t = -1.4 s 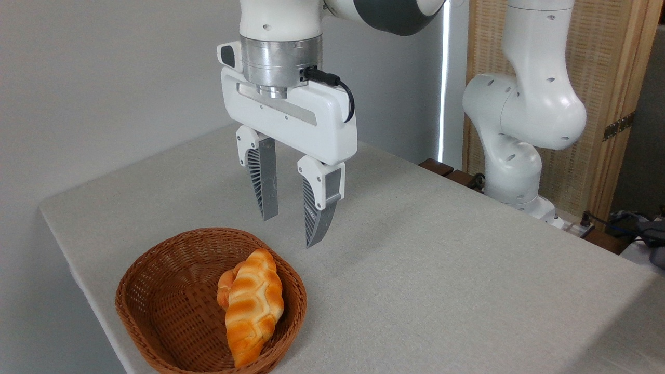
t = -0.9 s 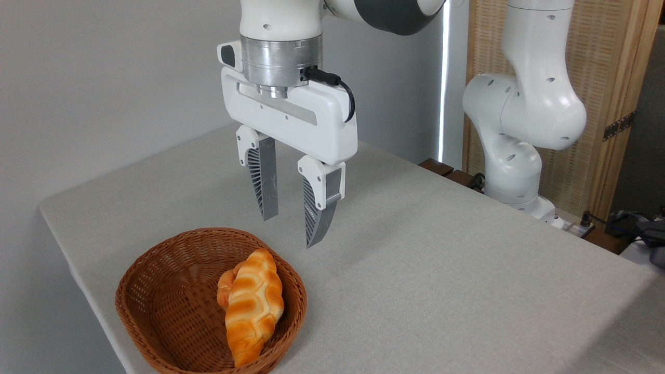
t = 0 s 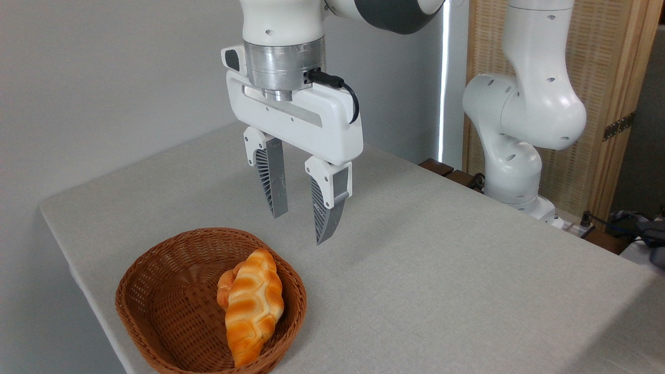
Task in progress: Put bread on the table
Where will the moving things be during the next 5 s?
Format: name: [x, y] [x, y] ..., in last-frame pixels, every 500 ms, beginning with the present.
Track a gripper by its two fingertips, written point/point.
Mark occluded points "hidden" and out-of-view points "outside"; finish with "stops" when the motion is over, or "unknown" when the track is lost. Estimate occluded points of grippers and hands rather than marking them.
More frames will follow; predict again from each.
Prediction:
long braided bread loaf: [253, 305] [253, 305] [253, 305] [253, 305] [252, 306] [250, 308] [248, 310] [247, 310] [249, 299] [270, 270] [301, 232]
robot gripper: [279, 215]/[323, 242] [281, 214]/[324, 240] [285, 212]/[327, 237] [263, 219]/[309, 243] [247, 242]/[294, 264] [239, 274]/[284, 295] [233, 299]/[275, 318] [235, 298]/[273, 315] [244, 282]/[273, 295] [268, 251]/[289, 262] [298, 218]/[316, 227]

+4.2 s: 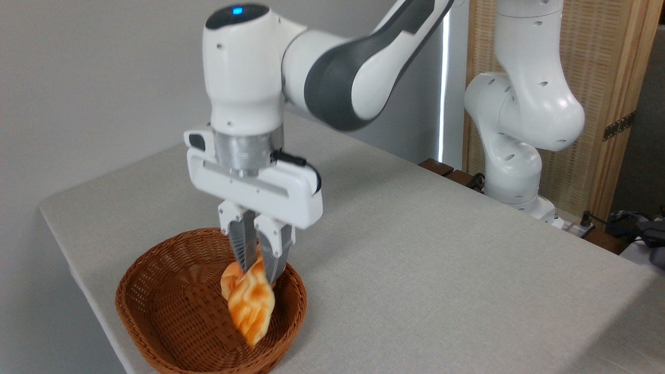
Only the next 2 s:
long braided bread loaf: [251, 292] [283, 255] [314, 217] stops
small round bread bun: [246, 284] [241, 290] [236, 297] stops
robot gripper: [249, 271]/[273, 283] [280, 238]/[300, 248] [310, 204]/[326, 213] [313, 204]/[327, 212] [311, 209]/[324, 217]

